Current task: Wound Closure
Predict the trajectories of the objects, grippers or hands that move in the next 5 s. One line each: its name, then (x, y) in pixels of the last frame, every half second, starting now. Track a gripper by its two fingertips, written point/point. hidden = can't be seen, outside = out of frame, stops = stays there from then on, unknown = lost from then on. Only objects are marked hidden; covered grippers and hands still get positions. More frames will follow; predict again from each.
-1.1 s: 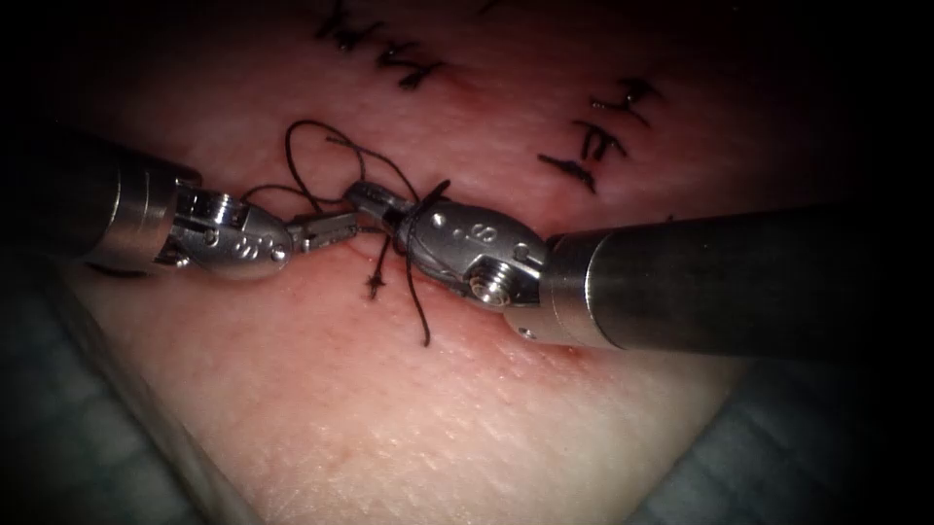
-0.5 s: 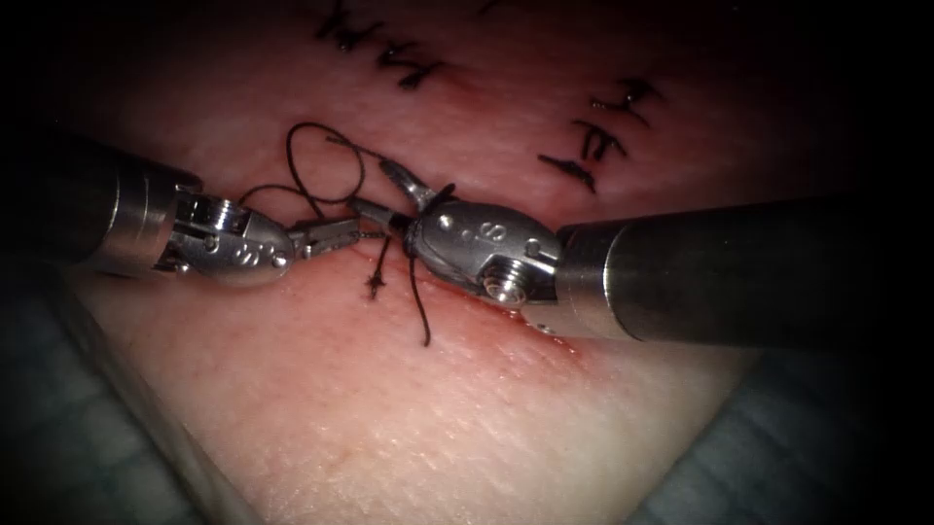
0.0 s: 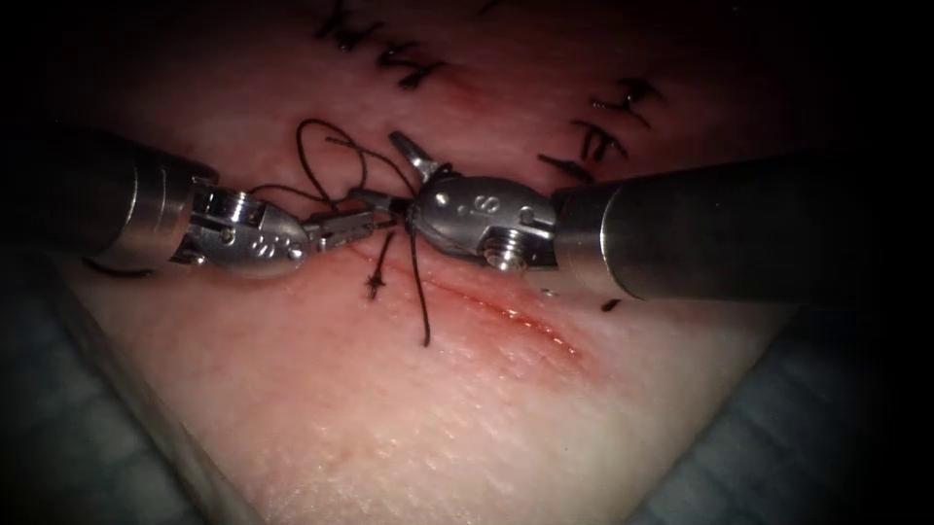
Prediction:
black suture thread: (350, 204) (349, 199) (351, 199) (352, 201) (352, 204) (354, 198) (362, 199) (374, 201) (380, 201) stops
left gripper: (374, 216)/(376, 229) (378, 206)/(381, 218) (377, 203)/(380, 217) (373, 204)/(376, 218) (369, 205)/(372, 220) (377, 143)/(379, 156) (393, 98)/(395, 110) (433, 52)/(433, 64) (461, 22)/(460, 33) (475, 12)/(474, 23) (489, 5)/(488, 16)
right gripper: (394, 134)/(350, 194) (373, 138)/(353, 173) (367, 148)/(359, 163) (372, 157)/(363, 171) (377, 166)/(368, 178) (387, 193)/(377, 204) (399, 250)/(388, 261) (405, 314)/(393, 324) (393, 349)/(379, 359) (368, 368)/(355, 378) (354, 389)/(341, 400)

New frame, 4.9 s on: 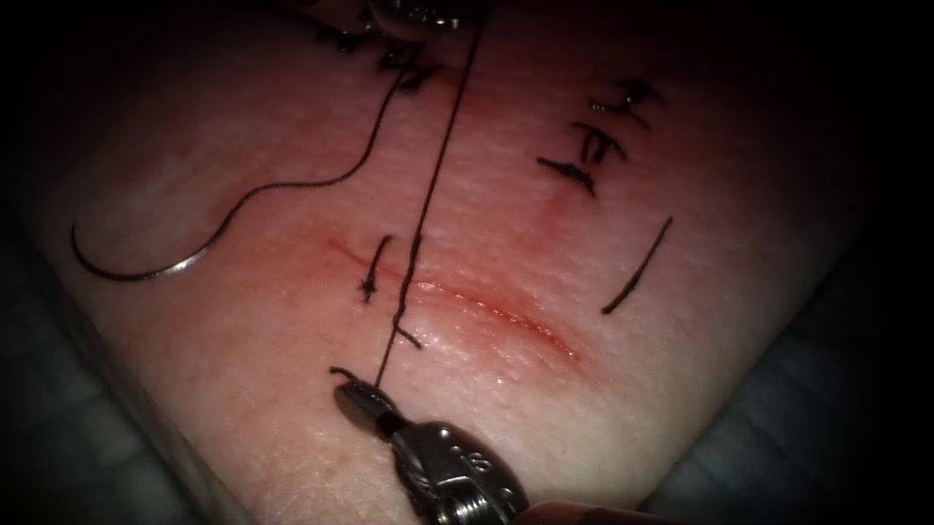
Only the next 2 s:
left gripper: (486, 4)/(485, 15) (503, 9)/(501, 20) (512, 19)/(509, 32) stops
right gripper: (349, 384)/(336, 394) (375, 413)/(363, 423) (371, 437)/(359, 448) (361, 442)/(349, 454) (362, 442)/(350, 454)

